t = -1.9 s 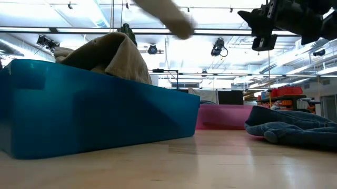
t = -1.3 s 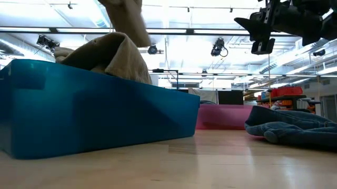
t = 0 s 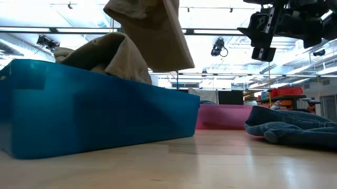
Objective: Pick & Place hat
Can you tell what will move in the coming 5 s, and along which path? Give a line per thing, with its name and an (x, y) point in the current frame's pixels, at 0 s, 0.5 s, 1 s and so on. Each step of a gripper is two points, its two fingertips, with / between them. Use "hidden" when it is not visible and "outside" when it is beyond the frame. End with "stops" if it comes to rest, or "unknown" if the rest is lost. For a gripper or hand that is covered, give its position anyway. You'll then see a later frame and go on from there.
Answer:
tan fabric hat: (148, 25) (141, 26) (136, 36) (135, 43) (138, 50) (137, 50) (133, 49) (128, 49) (124, 53) (121, 56) (121, 56)
robot's left gripper: outside outside outside outside (155, 11)/(156, 9) (152, 8)/(155, 4) (145, 10)/outside (137, 17)/outside (113, 51)/(131, 35) (94, 69)/(116, 56) (109, 60)/(132, 43)

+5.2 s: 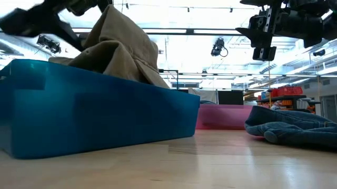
blue denim hat: (299, 129) (299, 129) (299, 129) (299, 129) (299, 129) (299, 129) (299, 129) (299, 129) (299, 129) (300, 125) (313, 94)
robot's left gripper: (95, 59)/(120, 43) (45, 17)/outside outside (134, 1)/outside (140, 1)/outside (143, 9)/(144, 8) (149, 19)/(150, 18) stops
robot's right gripper: (241, 3)/(237, 28) (242, 2)/(238, 28) (243, 2)/(238, 28) outside/(246, 19) (298, 50)/(298, 51) outside outside outside outside outside outside

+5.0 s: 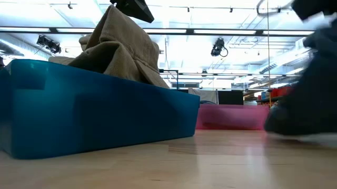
blue denim hat: (313, 94) (274, 18) (226, 1) hidden hidden hidden hidden hidden hidden hidden hidden
robot's left gripper: (150, 21)/(151, 20) (161, 0)/outside outside outside outside outside outside outside outside outside outside
robot's right gripper: outside outside outside outside outside outside outside outside outside/(254, 2) outside outside

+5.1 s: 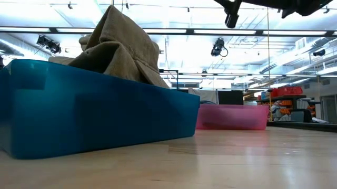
blue denim hat: hidden hidden hidden hidden (204, 0) (206, 20) (210, 54) (212, 85) (212, 94) (215, 100) (214, 104)
robot's right gripper: outside outside outside outside outside (231, 19)/(231, 20) (231, 44)/(232, 45) (226, 68)/(227, 68) (224, 79)/(224, 80) (224, 90)/(224, 91) (223, 97)/(224, 99)

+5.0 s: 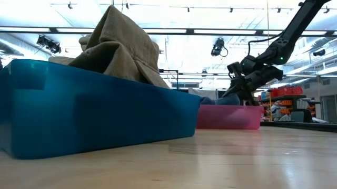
robot's left gripper: outside outside outside outside outside (151, 2)/(151, 1) (145, 14)/(145, 14) (112, 5)/(112, 5) (92, 4)/(92, 4) (86, 8)/(86, 8) (90, 30)/(90, 30)
robot's right gripper: (223, 97)/(224, 99) (226, 93)/(233, 103) (232, 86)/(239, 94) (242, 60)/(243, 63) (246, 44)/(246, 45) (249, 51)/(249, 52) stops

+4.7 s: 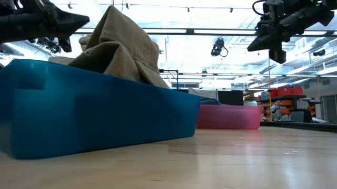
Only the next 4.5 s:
robot's left gripper: (89, 17)/(89, 17) (91, 36)/(91, 36) (91, 38)/(91, 38) (90, 49)/(90, 49) (87, 50)/(87, 49) (87, 46)/(87, 46) stops
robot's right gripper: (248, 49)/(249, 50) (248, 49)/(249, 50) (248, 49)/(249, 50) (248, 50)/(248, 52) (247, 52)/(248, 53) (252, 43)/(252, 43) (255, 11)/(255, 12) outside outside (288, 7)/(287, 7)

